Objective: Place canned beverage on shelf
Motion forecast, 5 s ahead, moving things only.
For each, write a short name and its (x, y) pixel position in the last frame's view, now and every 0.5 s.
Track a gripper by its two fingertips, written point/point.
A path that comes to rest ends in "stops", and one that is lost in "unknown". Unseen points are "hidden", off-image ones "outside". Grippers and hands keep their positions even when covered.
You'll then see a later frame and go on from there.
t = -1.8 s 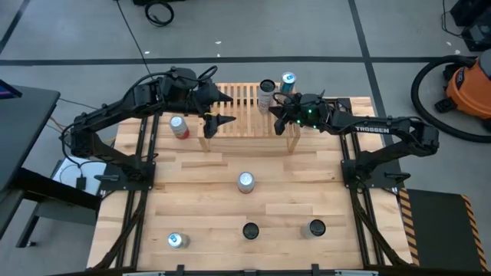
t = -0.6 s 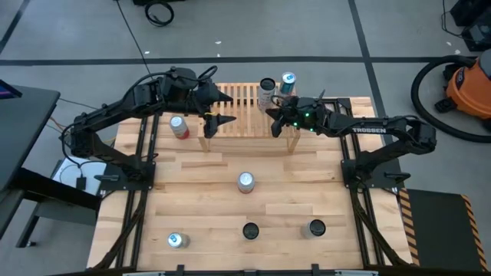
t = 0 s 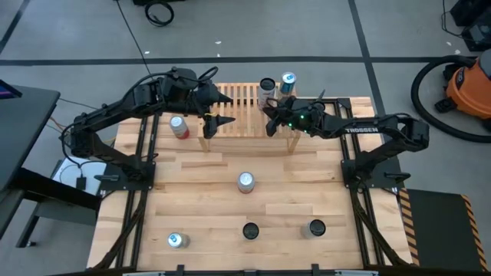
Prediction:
robot's left gripper: (232, 102)/(235, 119) (232, 101)/(235, 118) (232, 101)/(235, 118) (232, 102)/(235, 118) (233, 100)/(236, 117) (235, 97)/(239, 114) (237, 94)/(240, 111) (237, 94)/(241, 111) (240, 102)/(240, 120) (238, 112)/(237, 129) (233, 131)/(232, 150)
robot's right gripper: (263, 109)/(263, 108) (264, 106)/(264, 106) (264, 105)/(265, 105) (264, 112)/(264, 112) (279, 107)/(280, 107) (282, 106)/(283, 105) (281, 111)/(282, 109) (279, 119)/(281, 113) (278, 125)/(280, 117) (278, 139)/(279, 129) (272, 163)/(271, 152)

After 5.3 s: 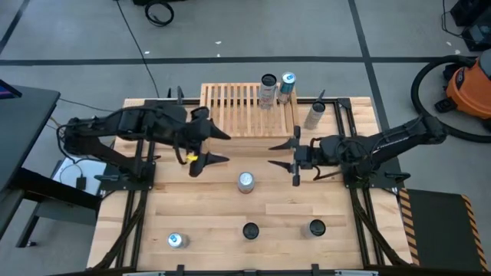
robot's right gripper: (268, 161)/(268, 149) (268, 161)/(268, 149) (268, 160)/(268, 148) (265, 164)/(266, 150) (257, 179)/(258, 160) (253, 184)/(253, 164) (248, 186)/(247, 166) (246, 184)/(246, 165) (245, 183)/(246, 163) (248, 182)/(249, 163) (246, 188)/(247, 170)

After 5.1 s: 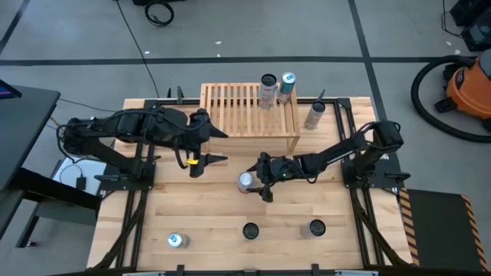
silver and red can: (245, 182) (245, 181) (245, 180) (245, 161) (245, 138) (245, 119) stops
robot's left gripper: (228, 138)/(228, 157) (228, 138)/(228, 157) (228, 138)/(228, 157) (228, 138)/(228, 157) (219, 128)/(220, 147) stops
robot's right gripper: (246, 190)/(247, 171) (244, 189)/(244, 173) (243, 186)/(244, 172) (239, 169)/(241, 154) (239, 134)/(242, 119) (242, 119)/(245, 105) (242, 120)/(245, 106) (239, 122)/(243, 107) (239, 119)/(245, 105) stops

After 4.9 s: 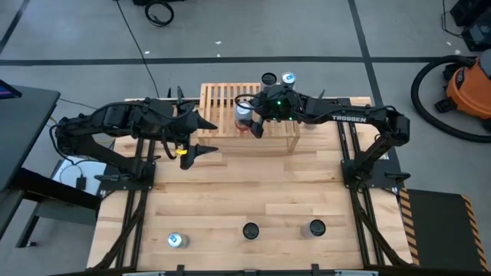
silver and red can: (243, 117) (243, 117) (243, 117) (243, 117) (243, 117) (243, 117) (243, 115) (243, 108) (244, 104) stops
robot's right gripper: (240, 121)/(246, 104) (248, 121)/(255, 102) (258, 129)/(262, 111) (257, 137)/(258, 129) (243, 137)/(244, 136) (240, 134)/(240, 134) (244, 125)/(244, 125) (244, 117)/(244, 117) (246, 112)/(246, 112) (243, 120)/(243, 120) (250, 120)/(250, 120)

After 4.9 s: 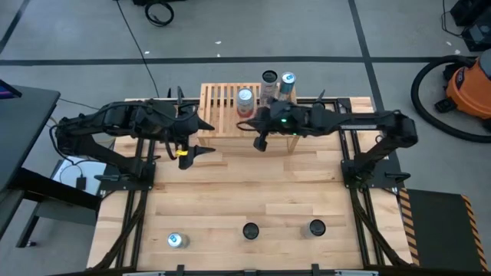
robot's left gripper: (215, 130)/(216, 149) (228, 116)/(230, 134) (247, 117)/(248, 132) (244, 108)/(248, 122) (245, 113)/(248, 126) (247, 110)/(250, 123) (246, 106)/(250, 119) (245, 104)/(249, 116) (246, 105)/(250, 117) (238, 111)/(241, 125) (240, 137)/(239, 154)
robot's right gripper: (247, 121)/(247, 121) (269, 114)/(269, 113) (277, 113)/(277, 113) (279, 116)/(279, 115) (279, 116)/(279, 116) (279, 116)/(279, 116) (279, 116)/(279, 116) (279, 116)/(279, 116) (279, 115)/(279, 115) (279, 117)/(280, 116) (279, 121)/(279, 121)

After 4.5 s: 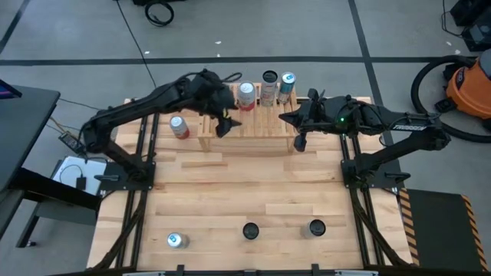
robot's left gripper: (238, 111)/(241, 125) (240, 137)/(239, 154) (244, 143)/(242, 160) (245, 142)/(244, 158) (251, 150)/(248, 168) (250, 150)/(248, 168) (247, 171)/(244, 190) (251, 190)/(248, 208) (254, 196)/(250, 214) stops

